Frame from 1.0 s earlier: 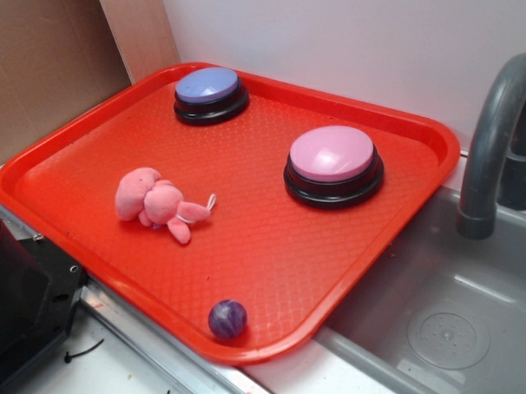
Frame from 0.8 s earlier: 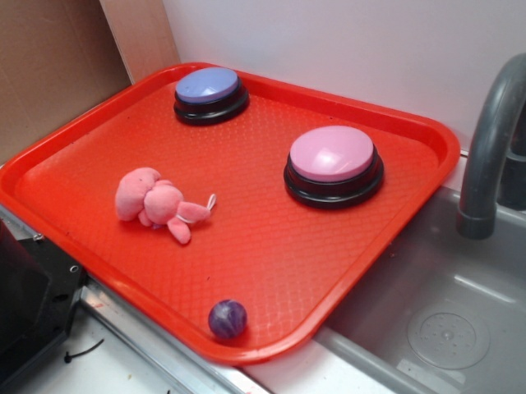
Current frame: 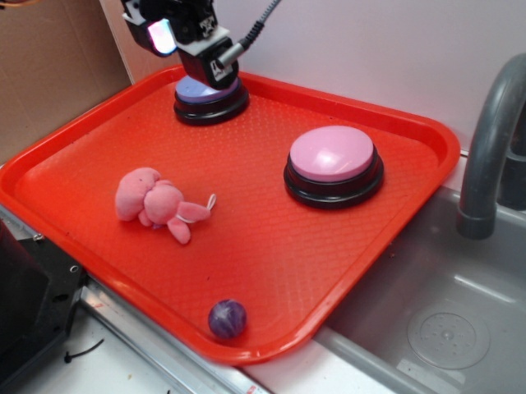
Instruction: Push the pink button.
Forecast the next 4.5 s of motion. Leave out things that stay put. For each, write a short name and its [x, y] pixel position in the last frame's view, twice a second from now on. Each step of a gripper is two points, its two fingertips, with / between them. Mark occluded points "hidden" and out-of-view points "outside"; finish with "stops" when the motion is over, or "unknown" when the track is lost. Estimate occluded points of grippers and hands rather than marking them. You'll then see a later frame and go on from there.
robot's right gripper: [180, 57]/[226, 81] [184, 58]/[229, 82] [290, 91]/[326, 124] [312, 122]/[346, 155] [318, 130]/[352, 164] [324, 137]/[357, 170] [320, 133]/[354, 167] [312, 109]/[347, 145] [296, 97]/[333, 131] [278, 72]/[318, 104]

